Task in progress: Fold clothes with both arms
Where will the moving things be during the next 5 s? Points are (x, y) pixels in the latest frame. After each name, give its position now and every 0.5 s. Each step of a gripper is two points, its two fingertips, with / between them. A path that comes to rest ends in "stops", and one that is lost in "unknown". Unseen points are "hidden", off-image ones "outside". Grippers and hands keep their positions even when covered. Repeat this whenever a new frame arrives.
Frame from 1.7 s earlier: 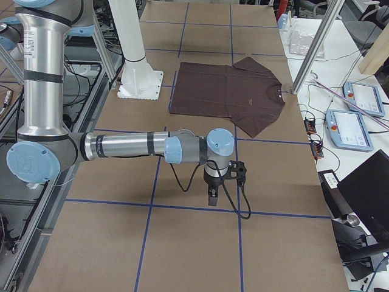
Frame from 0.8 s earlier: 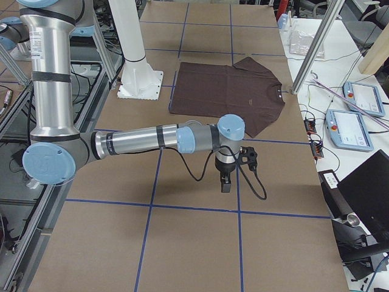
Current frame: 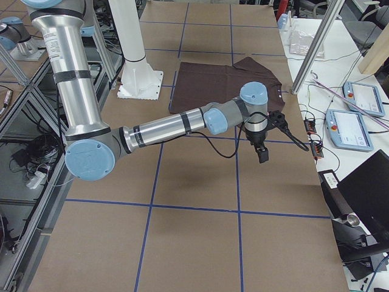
robot's right gripper: (252, 145)/(260, 162) (254, 132)/(260, 147) (258, 122)/(260, 131) (257, 126)/(258, 134) (254, 129)/(255, 136) (253, 131)/(254, 138) (252, 132)/(253, 139) (253, 133)/(253, 136) (255, 128)/(255, 128) (254, 106)/(254, 106) (252, 102)/(252, 102)

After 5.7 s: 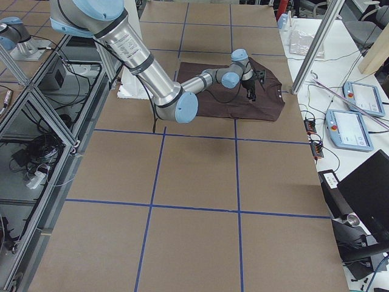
robot's left gripper: outside outside outside/(238, 4) (246, 23)/(245, 28) (250, 44)/(251, 47) (249, 52)/(250, 55) (247, 55)/(248, 59) (247, 57)/(248, 60) (247, 58)/(247, 61) (247, 60)/(247, 60) (251, 60)/(251, 60)
robot's right gripper: (255, 97)/(254, 101) (264, 88)/(264, 98) (275, 100)/(278, 114) (275, 117)/(279, 132) (273, 121)/(277, 137) (272, 123)/(276, 139) (272, 125)/(276, 141) stops

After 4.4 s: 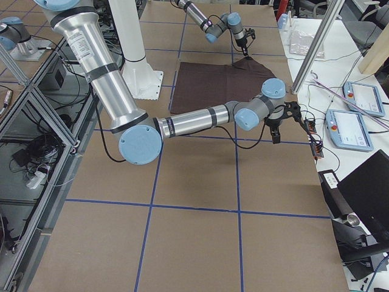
robot's left gripper: (247, 60)/(247, 60) (250, 60)/(250, 60) (251, 65)/(251, 65) (250, 68)/(250, 69) (246, 60)/(247, 66) (229, 53)/(228, 59) (202, 55)/(202, 60) (186, 60)/(187, 64) (183, 61)/(184, 65) stops
robot's right gripper: (271, 127)/(275, 142) (271, 127)/(275, 142) (271, 127)/(275, 142) (270, 127)/(274, 142) (263, 117)/(266, 132) (230, 104)/(229, 117) (193, 96)/(188, 109) (182, 89)/(176, 102) stops

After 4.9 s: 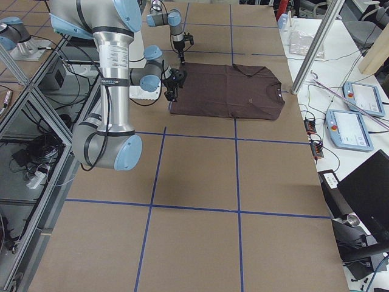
dark brown T-shirt: (227, 91) (227, 91) (227, 91) (227, 91) (227, 91) (227, 91) (228, 91) (228, 91) (228, 91) (224, 89) (219, 87)
robot's left gripper: (183, 63)/(183, 66) (183, 65)/(183, 65) (183, 65)/(183, 65) (182, 66)/(182, 66) (182, 66)/(182, 66) (182, 66)/(182, 66) (182, 65)/(182, 65) (182, 65)/(182, 65) (182, 65)/(182, 65) (177, 57)/(177, 57) (172, 38)/(172, 39)
robot's right gripper: (181, 89)/(176, 102) (181, 89)/(176, 102) (180, 94)/(175, 104) (174, 99)/(169, 107) (172, 104)/(168, 112) (175, 108)/(170, 115) (175, 109)/(171, 115) (175, 109)/(171, 114) (175, 109)/(174, 110) (174, 98)/(174, 98) (167, 86)/(167, 86)

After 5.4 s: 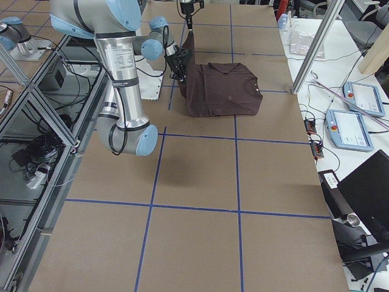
dark brown T-shirt: (216, 86) (221, 86) (227, 87) (231, 87) stops
robot's left gripper: (189, 37)/(189, 37) (215, 36)/(215, 36) (233, 47)/(233, 47) (237, 54)/(237, 54) (238, 59)/(238, 59) (237, 57)/(237, 61) (228, 51)/(227, 57) (208, 60)/(209, 64) (204, 64)/(205, 67) stops
robot's right gripper: (182, 84)/(182, 84) (211, 86)/(210, 86) (235, 96)/(235, 96) (249, 102)/(249, 102) (251, 107)/(250, 108) (250, 106)/(249, 109) (251, 99)/(250, 109) stops

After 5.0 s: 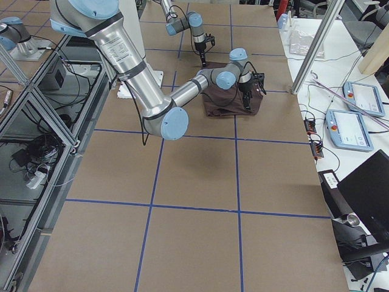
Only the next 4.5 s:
dark brown T-shirt: (232, 89) (232, 89) (236, 85) (242, 80) (247, 76) stops
robot's left gripper: (204, 64)/(204, 68) (205, 66)/(205, 66) (222, 58)/(222, 58) (251, 53)/(251, 54) (263, 48)/(263, 50) (261, 39)/(259, 46) stops
robot's right gripper: (250, 99)/(249, 110) (250, 99)/(249, 110) (250, 99)/(249, 110) (250, 98)/(249, 109) (248, 93)/(246, 104) (243, 83)/(240, 93) (239, 83)/(236, 91) (235, 90)/(233, 96) (233, 93)/(232, 98) (232, 94)/(231, 98)

